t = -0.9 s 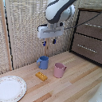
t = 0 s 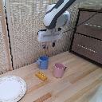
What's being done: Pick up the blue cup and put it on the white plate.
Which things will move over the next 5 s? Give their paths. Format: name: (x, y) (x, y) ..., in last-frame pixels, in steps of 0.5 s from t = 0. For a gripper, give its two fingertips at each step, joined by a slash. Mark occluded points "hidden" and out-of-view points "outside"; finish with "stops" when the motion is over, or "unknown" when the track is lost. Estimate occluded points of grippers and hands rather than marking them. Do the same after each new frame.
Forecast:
blue cup: (44, 63) (44, 63) (44, 63) (43, 63) (43, 63) (43, 63) (41, 58) (35, 51) (25, 50) (14, 57) (6, 73)
gripper: (53, 46)/(45, 48) (52, 53)/(44, 55) (51, 58)/(44, 60) (52, 61)/(45, 63) (51, 61)/(46, 62) (48, 61)/(47, 61) (46, 56)/(46, 56) (40, 49)/(39, 49) (30, 47)/(30, 47) (19, 54)/(19, 54) (10, 70)/(9, 70)

